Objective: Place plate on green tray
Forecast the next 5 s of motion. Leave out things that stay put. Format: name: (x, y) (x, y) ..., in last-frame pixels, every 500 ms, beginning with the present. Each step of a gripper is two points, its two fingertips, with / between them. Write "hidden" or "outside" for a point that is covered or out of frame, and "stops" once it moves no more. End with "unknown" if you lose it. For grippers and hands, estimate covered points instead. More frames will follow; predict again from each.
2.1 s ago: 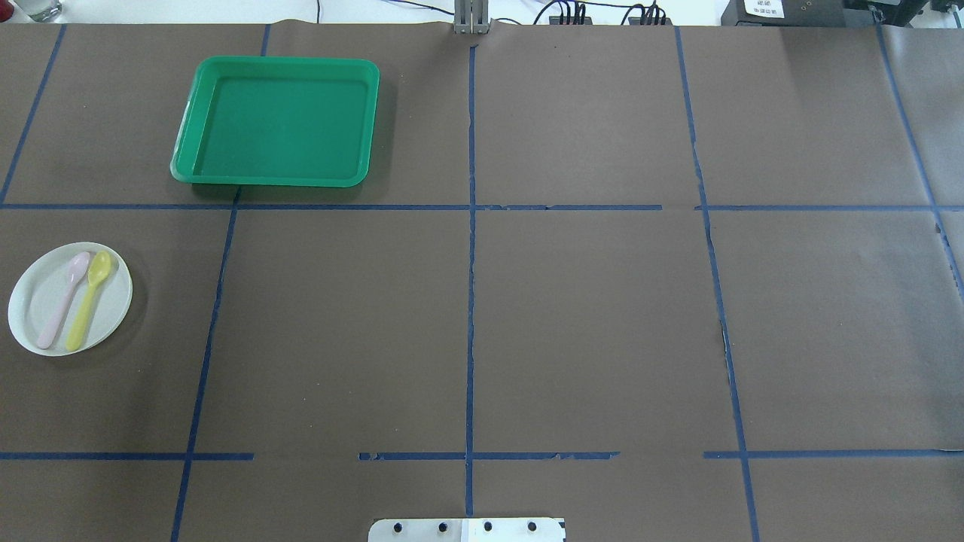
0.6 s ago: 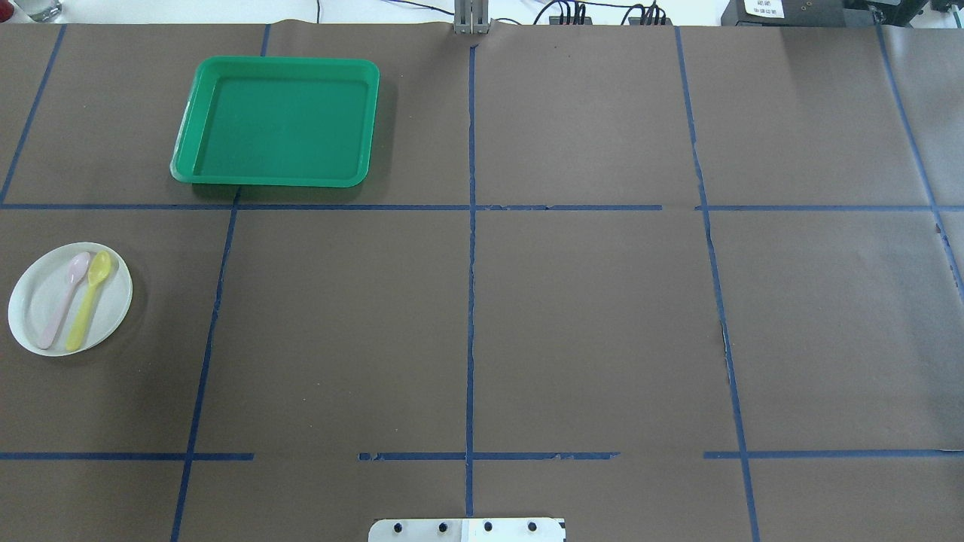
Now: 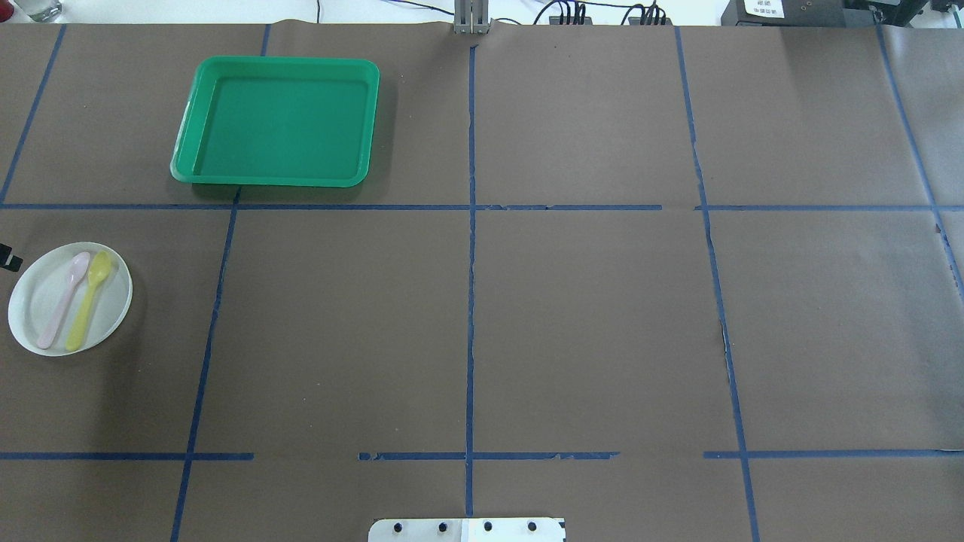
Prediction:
white plate: (69, 298) (69, 298) (69, 298) (69, 298) (72, 298) (77, 299) (70, 309) (64, 284) (91, 231) (157, 173) (234, 142)
pink plastic spoon: (66, 297) (66, 297) (66, 297) (66, 297) (68, 297) (71, 299) (64, 307) (58, 283) (83, 231) (148, 173) (223, 143)
yellow plastic spoon: (89, 298) (89, 298) (89, 298) (89, 298) (92, 298) (99, 298) (95, 307) (89, 280) (113, 226) (177, 167) (250, 136)
black robot gripper: (21, 265)/(2, 280) (31, 274)/(9, 288) (41, 283)/(15, 295) (44, 285)/(18, 297) (43, 287)/(22, 297) (38, 289)/(27, 294) (27, 297)/(22, 300) (18, 279)/(14, 282) (42, 233)/(37, 236) (106, 178)/(102, 181) (185, 153)/(181, 156)

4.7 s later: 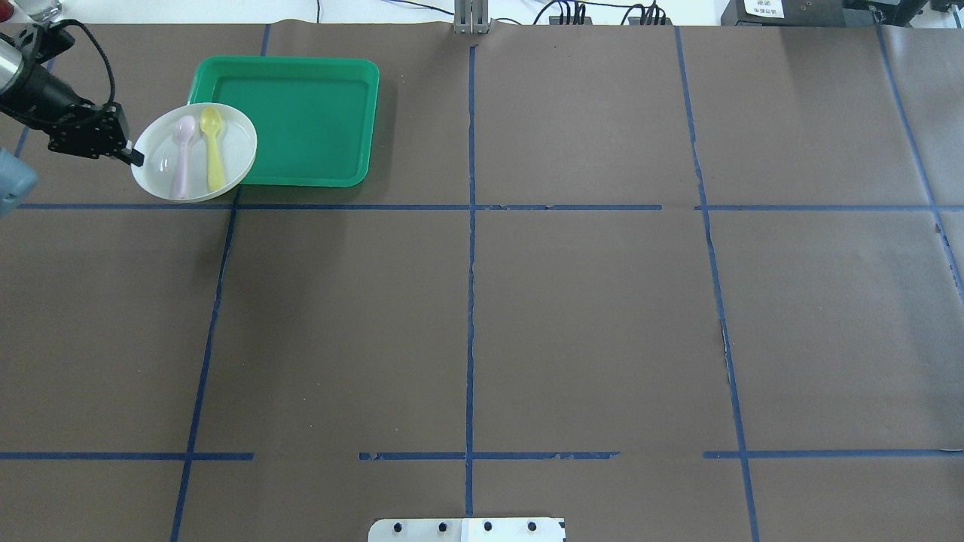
white plate: (194, 152) (261, 136) (282, 127) stops
pink plastic spoon: (184, 152) (249, 137) (269, 130) (275, 137) stops
yellow plastic spoon: (212, 146) (275, 128) (294, 119) (301, 125) stops
black robot gripper: (143, 158)/(139, 161) (214, 150)/(209, 153) (237, 143)/(232, 148) (241, 139)/(225, 150) (214, 118)/(184, 137) (185, 96)/(142, 123) (123, 67)/(72, 80) (57, 66)/(3, 69) outside outside outside

